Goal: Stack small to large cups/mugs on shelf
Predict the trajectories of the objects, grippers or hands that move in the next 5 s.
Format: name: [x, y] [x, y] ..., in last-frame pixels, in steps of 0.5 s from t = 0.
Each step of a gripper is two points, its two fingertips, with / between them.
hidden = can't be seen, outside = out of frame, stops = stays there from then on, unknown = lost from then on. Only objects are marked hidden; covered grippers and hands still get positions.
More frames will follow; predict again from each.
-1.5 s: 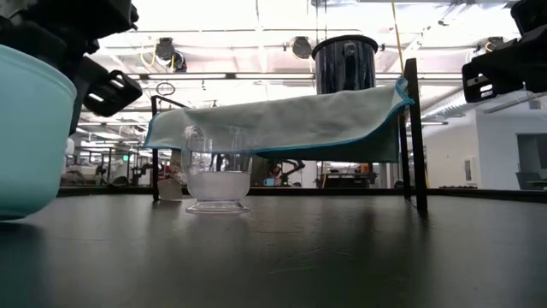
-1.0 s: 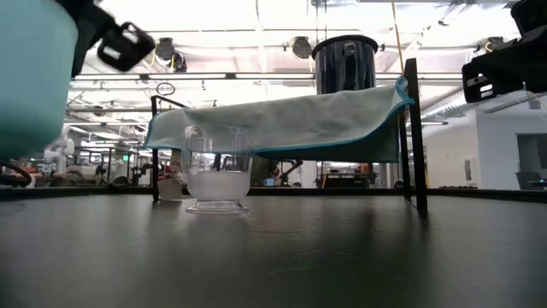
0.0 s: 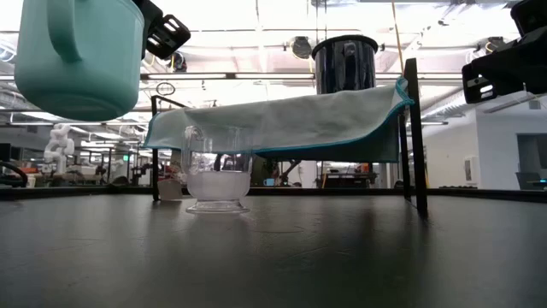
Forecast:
mint green mug: [80, 53] [124, 52] [168, 52] [195, 52] [205, 47] [222, 42] [234, 44] [251, 32] [264, 31] [269, 49] [261, 72]
left gripper: [101, 51]/[110, 56] [138, 48]/[146, 52] [176, 44]/[183, 48] [199, 43]/[205, 46] [208, 38]/[214, 41] [221, 33]/[226, 36] [231, 35]/[235, 38] [245, 23]/[249, 25] [256, 23]/[260, 25] [262, 41]/[266, 43] [257, 64]/[261, 66]

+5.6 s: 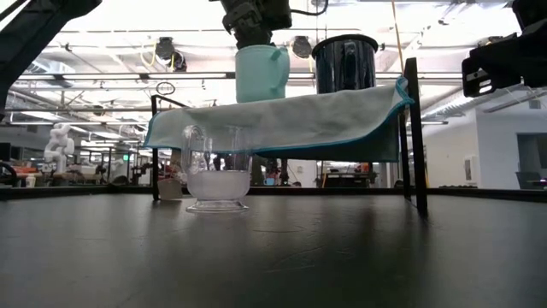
left gripper: [257, 69]/[262, 71] [257, 69]/[262, 71] [258, 71]/[262, 73] [258, 71]/[262, 73] [258, 70]/[264, 72] [257, 67]/[266, 71] [257, 51]/[265, 53] outside outside outside outside

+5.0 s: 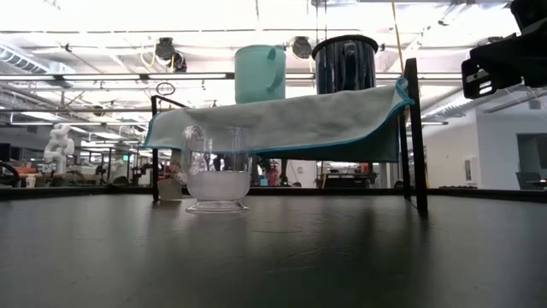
left gripper: outside [120, 3]/[131, 9] [116, 80]/[127, 62] [110, 96]/[117, 75] [112, 101]/[120, 78] [120, 98]/[130, 74] [128, 95]/[140, 70] [152, 83]/[168, 63] [183, 72]/[203, 59] [201, 86]/[214, 78] [219, 100]/[225, 97]

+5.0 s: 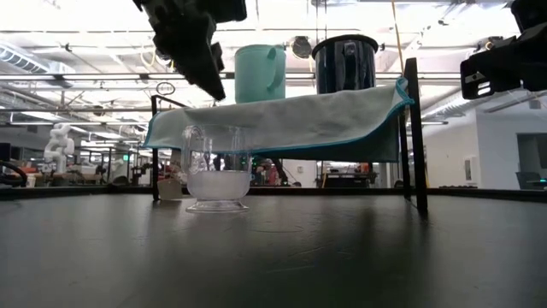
clear footed cup: [218, 169] [218, 169] [201, 171] stops
left gripper: [219, 100]/[225, 97] [211, 130]/[216, 128] [207, 145]/[213, 144] [216, 128]/[222, 126] [205, 123]/[210, 121] [201, 128]/[206, 126] [199, 135]/[205, 133] [197, 141]/[203, 140] [197, 142]/[203, 140] [197, 142]/[203, 140] [187, 127]/[194, 125]

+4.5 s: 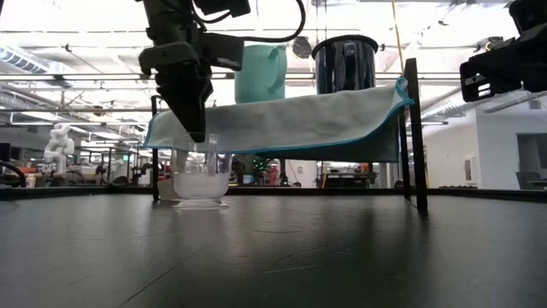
clear footed cup: [201, 171] [201, 171] [201, 171] [201, 171] [198, 170] [193, 170] [189, 158] [190, 114] [188, 61] [175, 32] [175, 45]
left gripper: [197, 142]/[203, 140] [187, 127]/[194, 125] [177, 113]/[184, 110] [179, 122]/[189, 123] [173, 139]/[185, 139] [175, 149]/[184, 148] [173, 141]/[181, 139] [171, 96]/[178, 94] [166, 43]/[172, 40] [152, 9]/[157, 6] [156, 27]/[161, 24]

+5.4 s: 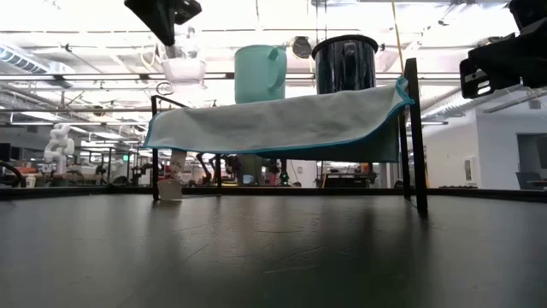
clear footed cup: [183, 62] [191, 66] [198, 71] [204, 76] [206, 83] [207, 90] [208, 96] stops
left gripper: [168, 46]/[174, 44] [177, 51]/[183, 49] [187, 56]/[192, 53] [195, 62]/[199, 59] [196, 70]/[200, 68] [197, 78]/[201, 76] [198, 85]/[202, 83] [200, 85]/[205, 84] [197, 82]/[206, 86] [194, 78]/[204, 80] [184, 56]/[194, 52]

